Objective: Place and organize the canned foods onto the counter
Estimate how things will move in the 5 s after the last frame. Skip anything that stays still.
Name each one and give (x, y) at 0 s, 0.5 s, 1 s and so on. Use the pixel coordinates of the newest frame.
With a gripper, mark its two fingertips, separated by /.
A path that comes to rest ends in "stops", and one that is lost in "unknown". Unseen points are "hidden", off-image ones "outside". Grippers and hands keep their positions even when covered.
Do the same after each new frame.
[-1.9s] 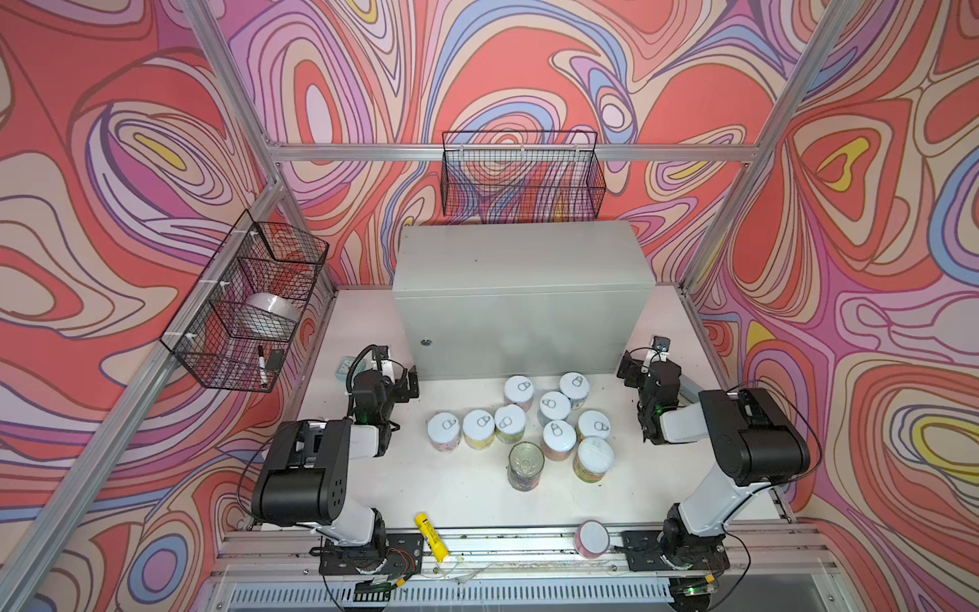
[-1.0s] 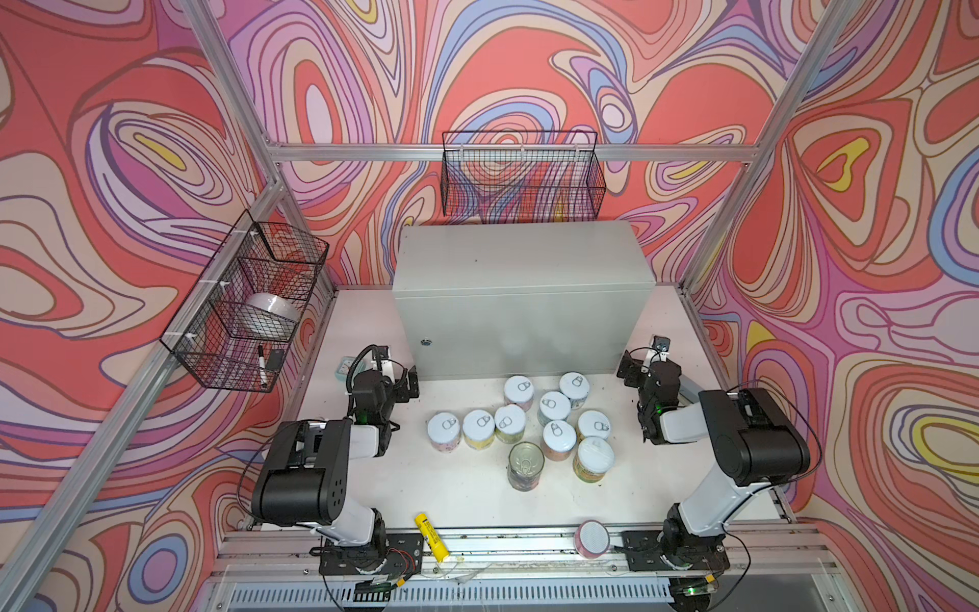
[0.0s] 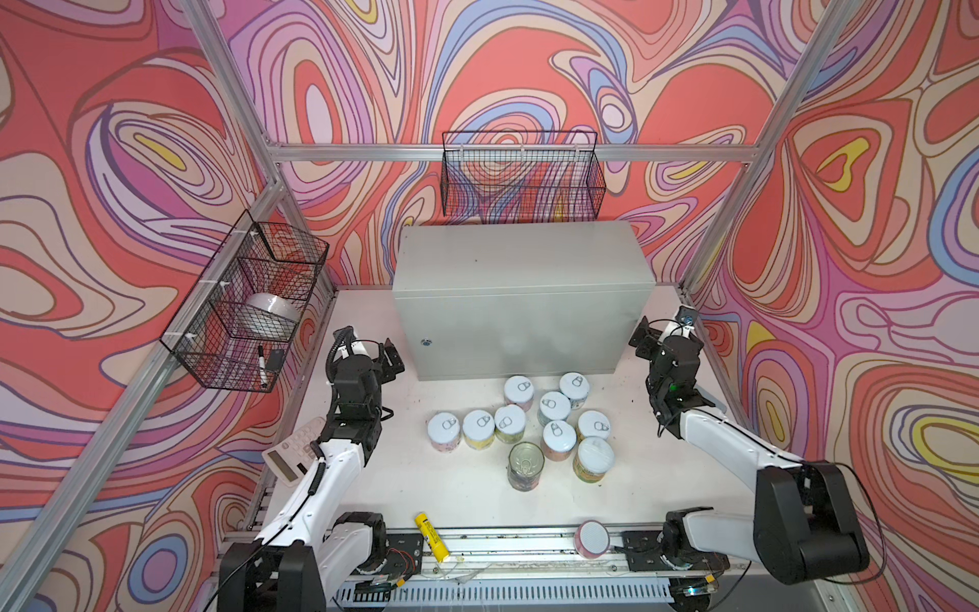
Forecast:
robot's left gripper: (349, 354)/(389, 341) (414, 363)/(457, 366) (486, 428)/(524, 455) (507, 441)/(543, 469) (511, 447)/(547, 472) (510, 444)/(547, 467) (512, 444)/(548, 465) (516, 446)/(544, 462) (518, 443)/(545, 462) (497, 371)/(532, 388) (436, 281)/(476, 290)
robot's right gripper: (643, 318)/(682, 330) (606, 353)/(645, 360) (601, 386)/(639, 390) (600, 396)/(636, 400) (597, 396)/(632, 400) (598, 395)/(633, 399) (599, 393)/(632, 397) (598, 392)/(630, 395) (591, 389)/(623, 392) (583, 373)/(614, 376) (574, 337)/(606, 339)

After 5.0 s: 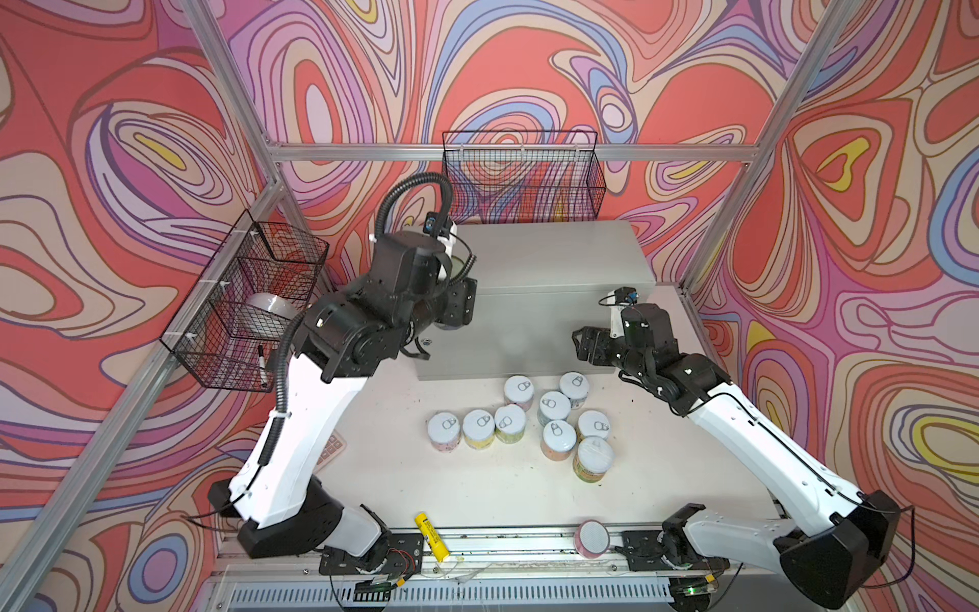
tall blue can: hidden (438, 268) (435, 254) (438, 250) (438, 248) (438, 248) (438, 248) (437, 246) (438, 244) stops
robot's left gripper: (434, 276)/(475, 286) (421, 250)/(457, 254) (415, 238)/(450, 238) (421, 235)/(455, 236) (420, 230)/(457, 233) (415, 214)/(461, 219) (392, 209)/(444, 217) (410, 282)/(450, 288) (428, 272)/(463, 276) (425, 254)/(452, 256) (417, 255)/(461, 257)
robot's right gripper: (573, 335)/(606, 337) (575, 300)/(610, 299) (585, 284)/(622, 282) (587, 285)/(624, 284) (585, 290)/(627, 290) (582, 291)/(623, 290) (572, 290)/(612, 288) (562, 288)/(598, 286) (561, 286)/(595, 284) (560, 284)/(594, 282) (554, 283)/(588, 281)

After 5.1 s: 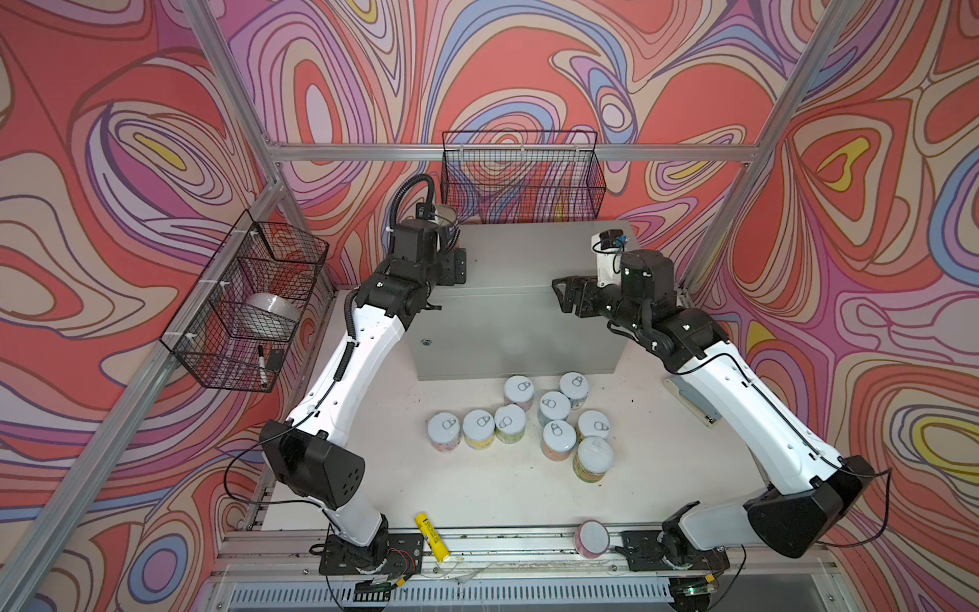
tall blue can: (439, 237) (433, 233) (425, 226) stops
robot's left gripper: (416, 253)/(459, 255) (411, 241)/(451, 241) (402, 235)/(439, 233) (406, 227)/(442, 224) (403, 234)/(446, 232) (391, 236)/(439, 237) (401, 288)/(451, 295) (408, 364)/(453, 368) (440, 376)/(479, 383) (449, 387)/(488, 397) (448, 386)/(487, 395)
robot's right gripper: (553, 283)/(588, 281) (553, 282)/(587, 280) (550, 279)/(583, 278) (549, 278)/(582, 277) (548, 278)/(580, 276) (543, 276)/(575, 275) (540, 282)/(571, 278) (552, 353)/(587, 346) (570, 428)/(612, 423) (582, 464)/(624, 464) (578, 458)/(617, 463)

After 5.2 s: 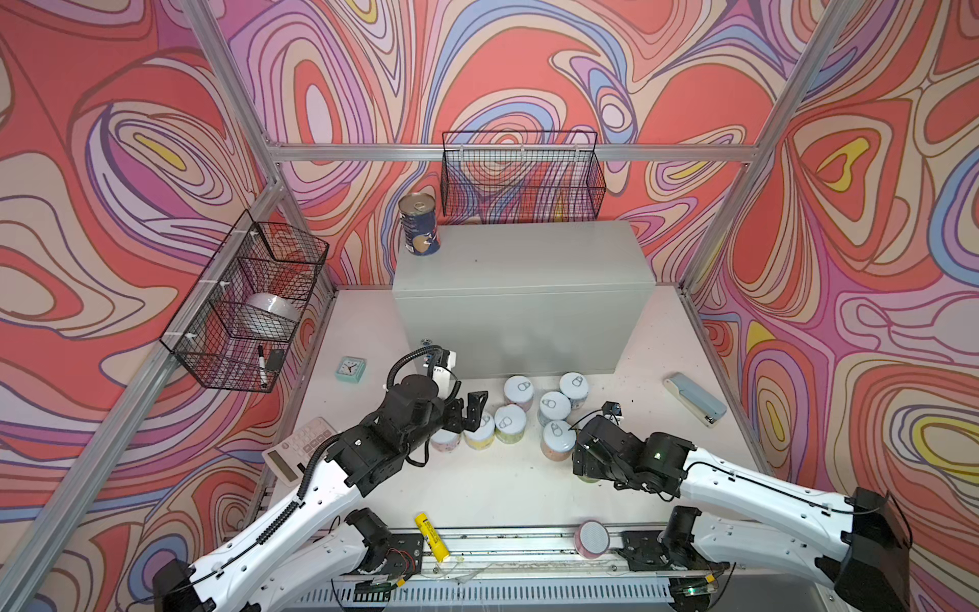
yellow can with white lid: (592, 459) hidden hidden hidden (561, 373) (542, 312) (535, 260) stops
robot's left gripper: (448, 385)/(486, 394) (450, 384)/(489, 394) (453, 383)/(491, 394) (456, 382)/(493, 395) (436, 377)/(476, 386) (393, 333)/(438, 332) (401, 331)/(444, 330) (407, 333)/(448, 333) stops
robot's right gripper: (574, 456)/(612, 461) (582, 458)/(615, 462) (584, 454)/(619, 460) (585, 451)/(617, 456) (566, 407)/(599, 410) (509, 311)/(544, 302) (521, 272)/(555, 262) (518, 260)/(550, 251) (516, 259)/(548, 252) (514, 256)/(548, 249) (508, 239)/(548, 232)

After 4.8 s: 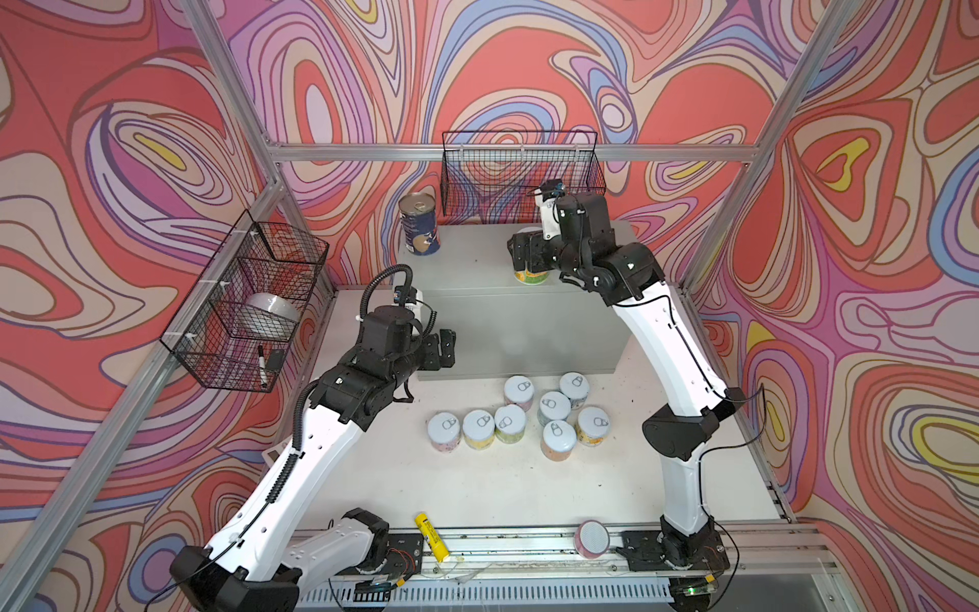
yellow can with white lid: (532, 256) (532, 256) (532, 256) (532, 256) (525, 252) (509, 249) (502, 249) (476, 252) (454, 254) stops
robot's left gripper: (413, 335)/(454, 335) (414, 332)/(456, 333) (377, 300)/(426, 299) (355, 276)/(404, 271) (355, 275)/(400, 268) (357, 276)/(400, 267) (359, 275)/(401, 267) (362, 281)/(403, 272) (364, 288)/(404, 279) stops
robot's right gripper: (510, 244)/(550, 237) (510, 221)/(551, 215) (565, 213)/(609, 212) (561, 250)/(604, 249) (545, 250)/(586, 248) (528, 256)/(568, 252) (519, 247)/(557, 242) (495, 246)/(530, 241) (477, 247)/(512, 243) (479, 264)/(515, 257) (468, 265)/(503, 256)

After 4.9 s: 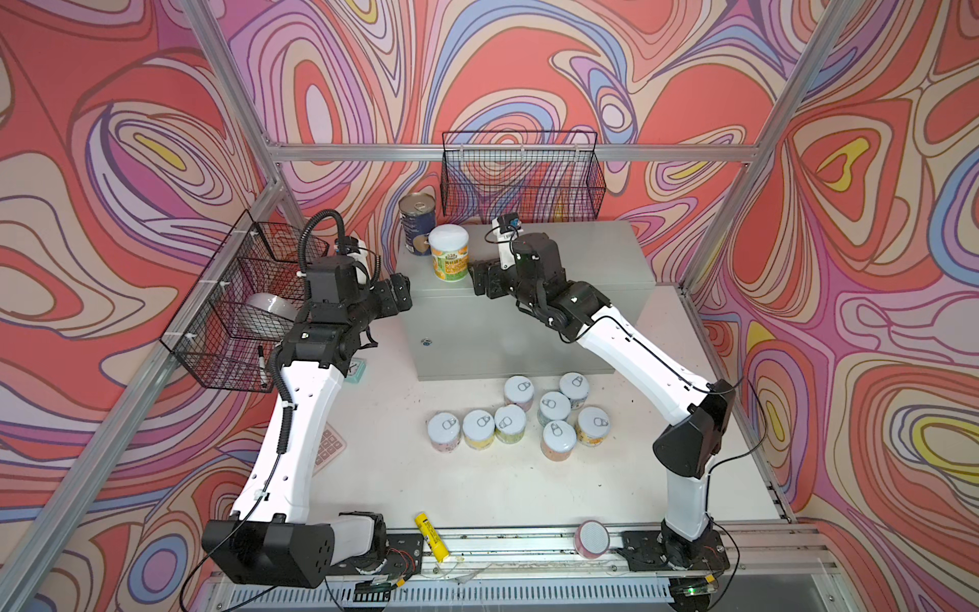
yellow can with white lid: (450, 252) (447, 252) (440, 253) (428, 254) (416, 255) stops
robot's left gripper: (368, 289)/(408, 281) (368, 290)/(407, 282) (367, 290)/(407, 282) (374, 292)/(414, 285) (377, 292)/(417, 285) (376, 290)/(418, 282) (347, 324)/(394, 314) (368, 372)/(412, 363) (414, 424)/(455, 427) (414, 442)/(454, 442) (420, 439)/(459, 438)
robot's right gripper: (469, 266)/(505, 257) (471, 262)/(507, 254) (465, 259)/(501, 251) (448, 264)/(483, 255) (438, 261)/(472, 252) (441, 263)/(476, 254) (473, 279)/(510, 269) (518, 327)/(556, 316) (529, 371)/(565, 361) (528, 375)/(564, 367) (526, 376)/(561, 368)

